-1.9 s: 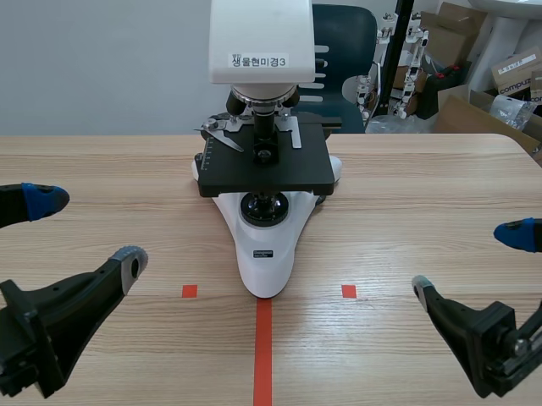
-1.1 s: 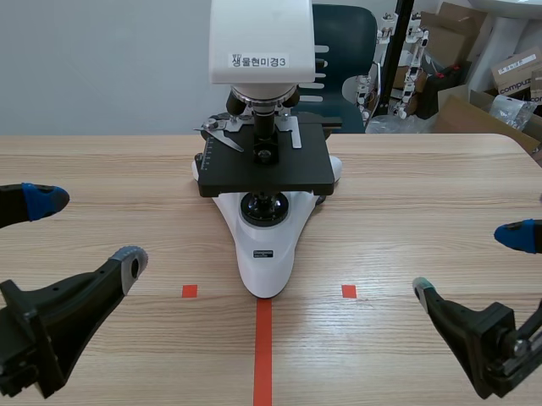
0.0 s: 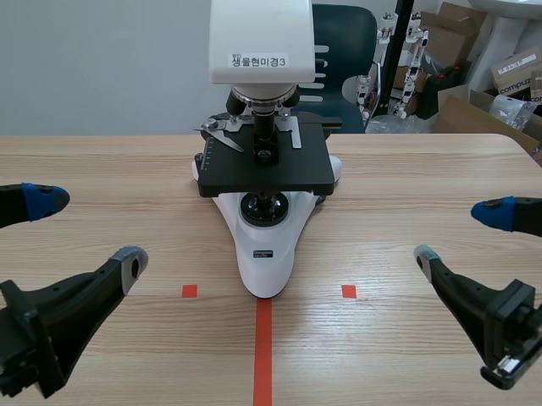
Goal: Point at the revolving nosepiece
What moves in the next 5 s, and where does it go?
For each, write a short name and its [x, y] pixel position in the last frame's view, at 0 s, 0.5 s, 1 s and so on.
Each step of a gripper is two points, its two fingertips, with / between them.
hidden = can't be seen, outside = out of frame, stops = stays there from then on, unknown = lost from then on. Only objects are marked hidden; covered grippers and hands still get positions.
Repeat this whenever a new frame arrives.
robot's right gripper: [435, 254]/[488, 213] [501, 214]/[502, 213] [464, 131]/[464, 131] [373, 132]/[373, 131] [328, 135]/[328, 135] [331, 132]/[331, 132] stops

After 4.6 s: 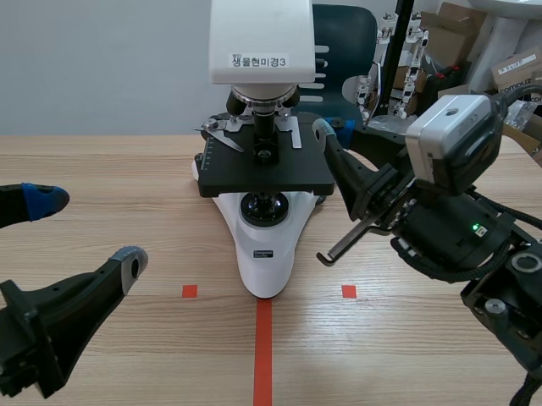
robot's right gripper: [333, 129]/[333, 128] [333, 129]/[333, 128] [333, 129]/[333, 128] [333, 129]/[333, 128] [332, 138]/[332, 138] [313, 149]/[386, 94] [386, 161]/[486, 84] [432, 230]/[527, 174] [463, 157]/outside [450, 107]/outside [392, 136]/[484, 80]

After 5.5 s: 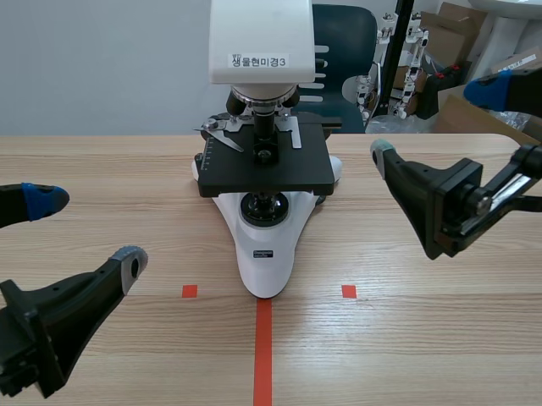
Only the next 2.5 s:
robot's right gripper: [392, 148]/[481, 93] [416, 203]/[501, 150] [426, 218]/[509, 168] stops

